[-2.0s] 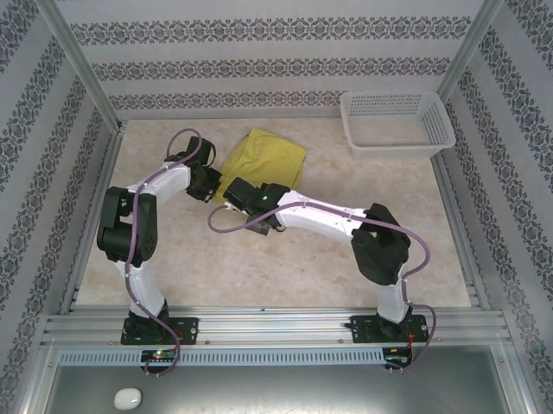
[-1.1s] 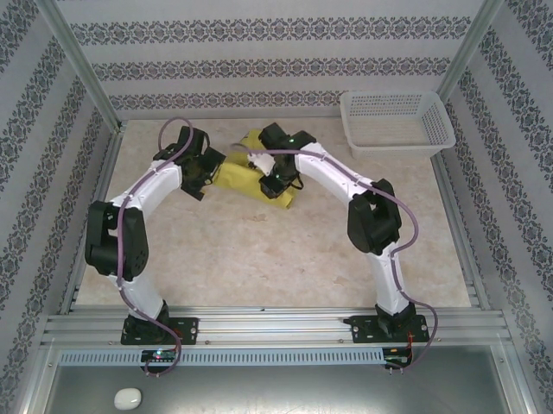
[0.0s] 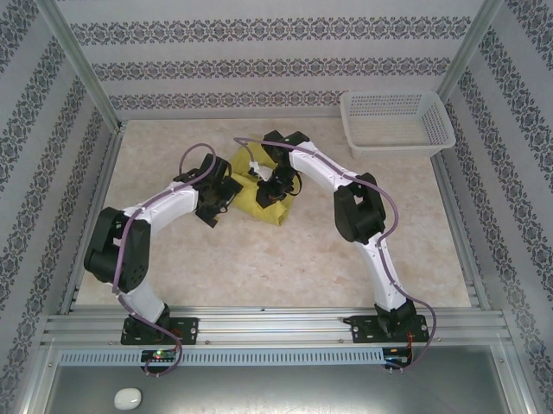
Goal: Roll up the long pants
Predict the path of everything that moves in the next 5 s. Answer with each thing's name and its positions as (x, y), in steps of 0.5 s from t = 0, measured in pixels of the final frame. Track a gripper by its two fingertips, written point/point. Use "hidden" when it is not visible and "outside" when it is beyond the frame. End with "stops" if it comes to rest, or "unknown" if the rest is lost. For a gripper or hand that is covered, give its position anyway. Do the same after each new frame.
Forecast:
yellow long pants: (264, 183) (266, 184) (269, 184) (273, 184) (279, 178) (283, 174) (282, 171) (281, 180) (280, 194) (287, 194) (292, 192)
robot's left gripper: (218, 216)/(236, 193) (213, 206)/(230, 183) (215, 191)/(229, 166) (225, 194)/(238, 171) (236, 184)/(238, 181) (236, 185)/(238, 181) (226, 188)/(238, 163) (229, 175)/(241, 150) (243, 183)/(257, 159) (262, 183)/(262, 182) (264, 182)/(265, 181)
robot's right gripper: (263, 208)/(266, 207) (263, 206)/(265, 205) (266, 208)/(269, 207) (267, 209)/(270, 208) (272, 209)/(291, 183) (273, 217)/(280, 192) (286, 204)/(289, 200) (266, 204)/(270, 204) (269, 213)/(273, 213) (290, 219)/(308, 210) (271, 218)/(290, 192)

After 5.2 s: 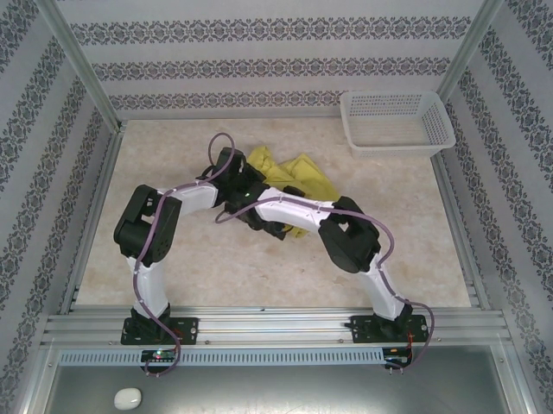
yellow long pants: (293, 190) (295, 183) (290, 187) (288, 195) (289, 198) (289, 198) (289, 198) (291, 196) (293, 191) (282, 157) (280, 113)
robot's left gripper: (264, 182)/(264, 181) (259, 191)/(268, 176) (257, 186)/(271, 163) (260, 184)/(266, 173) (262, 183)/(263, 181) (257, 188)/(259, 186) (257, 191)/(258, 189) (250, 191)/(261, 174) (229, 166)/(241, 140) (225, 183)/(238, 158) (217, 181)/(230, 155)
robot's right gripper: (290, 223)/(303, 198) (307, 210)/(309, 208) (288, 212)/(291, 212) (281, 220)/(284, 221) (287, 214)/(313, 203) (255, 213)/(280, 193) (281, 217)/(298, 203) (288, 216)/(292, 214) (284, 208)/(287, 210) (277, 155)/(277, 159) (281, 108)/(281, 112)

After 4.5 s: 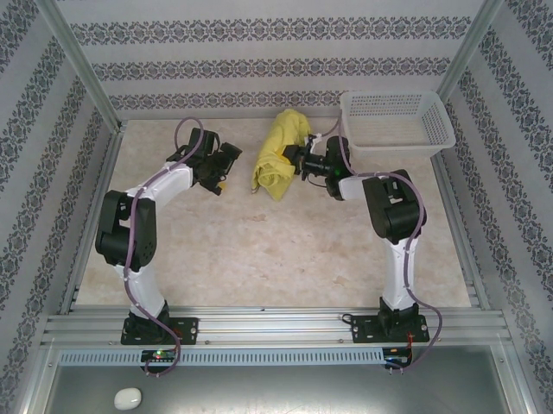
yellow long pants: (281, 154) (280, 110) (380, 75) (398, 104) (402, 105) (401, 107) (397, 110) (393, 113) stops
robot's left gripper: (224, 183)/(238, 158) (216, 181)/(229, 155) (211, 175)/(223, 149) (215, 182)/(228, 157) (208, 177)/(220, 152) (208, 180)/(220, 156) (206, 190)/(218, 166) (193, 163)/(211, 141) (143, 183)/(173, 171) (142, 213)/(172, 203) (151, 198)/(180, 193)
robot's right gripper: (277, 153)/(277, 157) (283, 106)/(283, 109) (373, 65)/(374, 69) (386, 97)/(388, 101) (392, 100)/(394, 104) (381, 102)/(383, 105) (370, 110)/(373, 120) (366, 103)/(388, 119) (381, 162)/(412, 169) (370, 188)/(399, 193) (355, 189)/(384, 189)

